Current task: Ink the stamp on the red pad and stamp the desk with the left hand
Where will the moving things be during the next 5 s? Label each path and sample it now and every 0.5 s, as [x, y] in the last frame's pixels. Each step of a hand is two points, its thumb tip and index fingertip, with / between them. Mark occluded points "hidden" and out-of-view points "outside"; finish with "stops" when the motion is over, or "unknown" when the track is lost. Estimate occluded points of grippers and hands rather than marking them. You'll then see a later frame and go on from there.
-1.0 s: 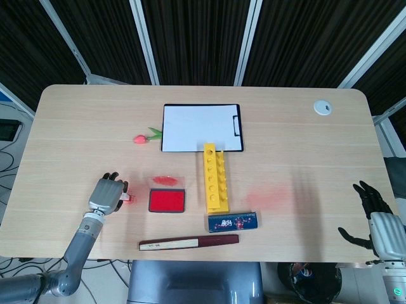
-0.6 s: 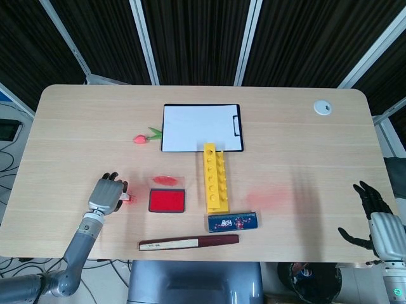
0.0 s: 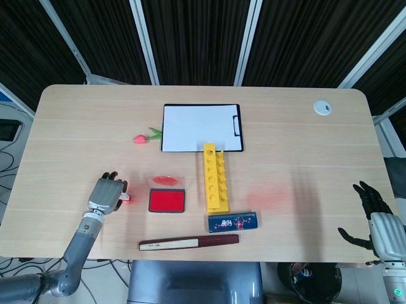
small white and red stamp: [126, 198] [126, 198] [126, 196] [127, 193] [137, 195] [152, 199] [157, 198] stops
left robot hand: [121, 200]/[124, 189] [121, 200]/[124, 189] [121, 199]/[125, 189] [124, 196]/[126, 188] [134, 198]/[137, 189] [150, 201]/[154, 192] [156, 201]/[161, 192] [159, 201]/[164, 191] [159, 201]/[164, 191] stops

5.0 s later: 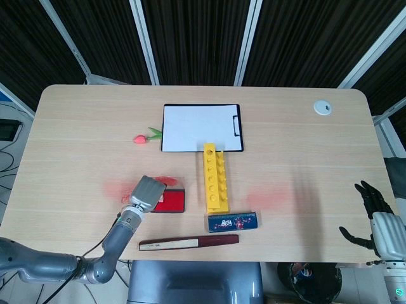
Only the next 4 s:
small white and red stamp: [157, 198] [156, 194] [132, 194] [122, 195] [118, 196] stops
left robot hand: [156, 202]/[162, 192] [155, 198]/[161, 187] [131, 197]/[135, 186] [121, 199]/[125, 188] [117, 199]/[121, 189] [116, 199]/[120, 189] stops

